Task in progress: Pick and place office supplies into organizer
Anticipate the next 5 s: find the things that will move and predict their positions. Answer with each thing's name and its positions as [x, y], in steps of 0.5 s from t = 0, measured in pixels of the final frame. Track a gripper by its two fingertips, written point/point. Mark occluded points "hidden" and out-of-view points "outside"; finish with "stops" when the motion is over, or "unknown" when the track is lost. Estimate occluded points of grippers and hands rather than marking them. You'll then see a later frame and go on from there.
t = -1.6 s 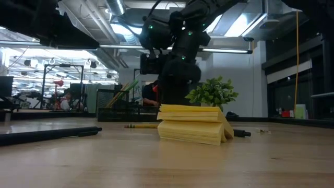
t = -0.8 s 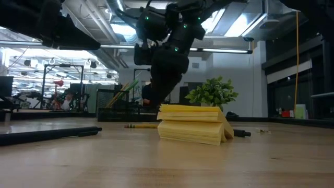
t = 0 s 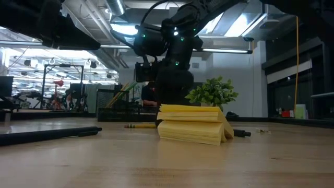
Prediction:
yellow pencil: [165, 126] [165, 126] [165, 126] [165, 126] [165, 126] [165, 126] [165, 126] [165, 126] [162, 122] [159, 118] [156, 115]
robot's right gripper: [161, 128]/[160, 128] [162, 129]/[161, 129] [161, 130]/[159, 129] [160, 130]/[159, 129] [160, 130]/[159, 129] [161, 130]/[161, 130] [163, 130]/[163, 131] [159, 126]/[159, 126] [159, 125]/[158, 125] [158, 123]/[158, 124] [154, 118]/[154, 118]

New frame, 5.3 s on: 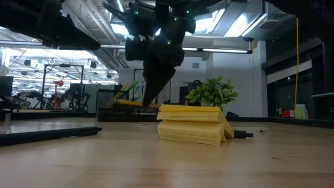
yellow pencil: [153, 105] [147, 91] [145, 90] [145, 78] [138, 71] [134, 65] [129, 71] [117, 91] [104, 112] [97, 124] [97, 124]
robot's left gripper: [98, 47]/[100, 46] [99, 47]/[100, 47] [95, 39]/[97, 39] [85, 53]/[88, 52] [77, 68]/[78, 66] [97, 61]/[96, 58] [107, 47]/[106, 44] [110, 49]/[109, 45] [110, 49]/[109, 46] [110, 49]/[109, 46] [109, 56]/[108, 54]
robot's right gripper: [145, 104]/[145, 104] [136, 88]/[136, 89] [134, 87]/[134, 87] [131, 72]/[131, 73] [127, 67]/[127, 68] [122, 55]/[123, 56] [123, 56]/[124, 57] [124, 56]/[124, 57] [129, 54]/[129, 55] [129, 53]/[129, 53] [131, 65]/[131, 66]

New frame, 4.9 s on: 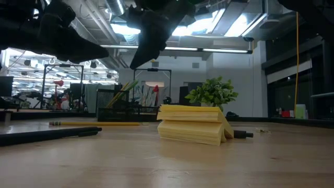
yellow pencil: [97, 124] [97, 124] [97, 124] [97, 124] [97, 124] [97, 124] [98, 124] [99, 124] [108, 92] [124, 59] [121, 69]
robot's left gripper: [109, 54]/[108, 52] [106, 78]/[105, 77] [90, 88]/[89, 87] [98, 104]/[97, 105] [96, 125]/[94, 126] [95, 127]/[93, 128] [95, 127]/[94, 127] [96, 125]/[95, 126] [110, 92]/[110, 93] [131, 55]/[131, 55] [127, 61]/[128, 61]
robot's right gripper: [132, 66]/[132, 66] [135, 68]/[135, 68] [144, 74]/[144, 74] [165, 73]/[165, 74] [166, 69]/[166, 70] stops

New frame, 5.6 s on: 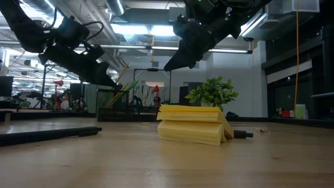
yellow pencil: [117, 81] [119, 93] stops
blue eraser: hidden hidden hidden hidden hidden hidden hidden hidden hidden [178, 96] [175, 89]
robot's left gripper: [115, 85]/[116, 85] [117, 79]/[120, 78] [123, 50]/[124, 48] [119, 47]/[117, 43] [115, 54]/[112, 50] [116, 58]/[113, 54] [116, 58]/[114, 54] [116, 58]/[114, 54] [113, 48]/[110, 43] [116, 56]/[116, 51] [125, 61]/[127, 53]
robot's right gripper: [165, 68]/[165, 68] [169, 73]/[170, 74] [183, 73]/[183, 73] [191, 81]/[190, 82] [207, 113]/[201, 114] [211, 133]/[205, 132] [211, 134]/[208, 134] [211, 134]/[209, 134] [188, 114]/[187, 114] [171, 88]/[170, 89] [165, 81]/[165, 80]

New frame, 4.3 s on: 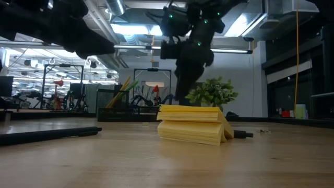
blue eraser: [180, 98] [176, 92] [173, 85] [169, 80] [164, 76] [163, 73] [162, 70] [162, 70] [162, 71] [158, 74] [140, 79]
robot's left gripper: [115, 51]/[114, 47] [119, 64]/[121, 56] [142, 65]/[146, 57] [155, 75]/[159, 67] [156, 76]/[160, 68] [155, 76]/[159, 69] [157, 74]/[160, 66] [161, 73]/[163, 69] [162, 71]/[162, 70] [159, 73]/[160, 73] [140, 79]/[141, 78]
robot's right gripper: [177, 98]/[177, 99] [165, 81]/[165, 81] [167, 81]/[166, 80] [170, 82]/[169, 80] [165, 78]/[164, 76] [165, 74]/[164, 72] [162, 72]/[161, 70] [162, 72]/[161, 70] [163, 73]/[162, 70] [180, 70]/[178, 67] [179, 78]/[179, 77]

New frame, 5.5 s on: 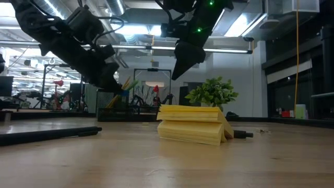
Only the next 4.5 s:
blue eraser: [122, 92] [115, 103] [117, 109] hidden hidden hidden hidden hidden hidden hidden
robot's left gripper: [121, 91]/[122, 91] [113, 102]/[114, 103] [113, 104]/[115, 105] [130, 83]/[132, 83] [138, 50]/[139, 48] [137, 44]/[137, 41] [139, 60]/[139, 57] [141, 62]/[142, 60] stops
robot's right gripper: [173, 79]/[173, 79] [171, 78]/[171, 78] [171, 78]/[171, 78] [186, 72]/[186, 72] [226, 68]/[225, 69] [251, 93]/[250, 94] [264, 107]/[255, 110] [265, 125]/[255, 125] [267, 136]/[257, 134] [265, 136]/[255, 134]

